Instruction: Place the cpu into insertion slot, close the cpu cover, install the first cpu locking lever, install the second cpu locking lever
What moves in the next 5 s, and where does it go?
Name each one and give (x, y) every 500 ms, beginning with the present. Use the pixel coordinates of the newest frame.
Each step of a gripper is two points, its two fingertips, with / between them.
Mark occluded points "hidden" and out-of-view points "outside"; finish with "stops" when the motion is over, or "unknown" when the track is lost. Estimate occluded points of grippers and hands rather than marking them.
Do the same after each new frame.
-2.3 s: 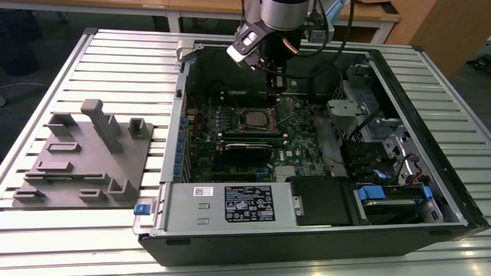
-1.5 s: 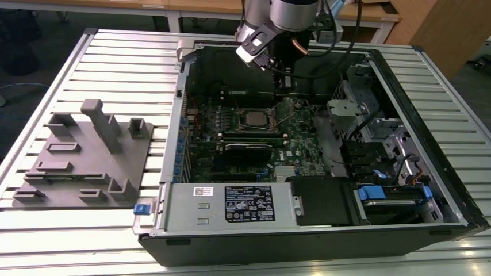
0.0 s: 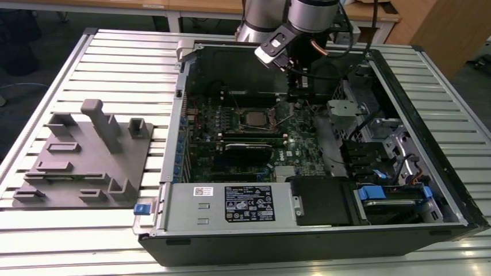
gripper: (291, 102)/(291, 102) (296, 103)/(296, 103) (299, 103)/(299, 103) (301, 103)/(301, 103) (301, 103)/(301, 103) (301, 105)/(301, 105) (300, 107)/(300, 107) stops

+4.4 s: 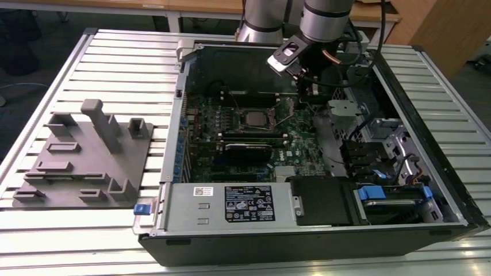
metal cpu socket cover: (283, 111) (283, 111) (283, 111) (283, 111) (283, 111) (283, 111) (282, 111) (281, 111) (279, 110) (276, 109) (271, 110)
gripper: (300, 109)/(300, 109) (300, 109)/(300, 109) (300, 109)/(300, 109) (299, 109)/(299, 109) (299, 110)/(299, 109) (299, 110)/(299, 110) (297, 110)/(297, 110) (294, 110)/(294, 109) (290, 109)/(290, 109) (285, 109)/(285, 109) (279, 109)/(279, 109)

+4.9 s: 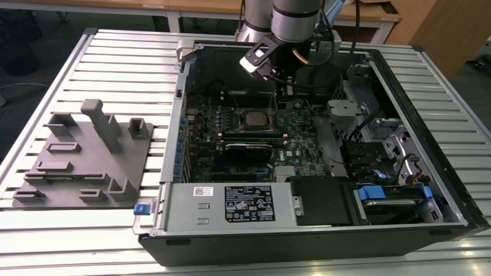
metal cpu socket cover: (273, 109) (262, 115) (255, 119) stops
gripper: (281, 109)/(281, 109) (275, 109)/(275, 109) (274, 109)/(274, 109) (273, 109)/(273, 109) (271, 109)/(271, 109) (271, 109)/(271, 109) (268, 110)/(268, 110) (267, 111)/(267, 111) (267, 111)/(267, 111) (265, 112)/(265, 112) (263, 112)/(263, 112)

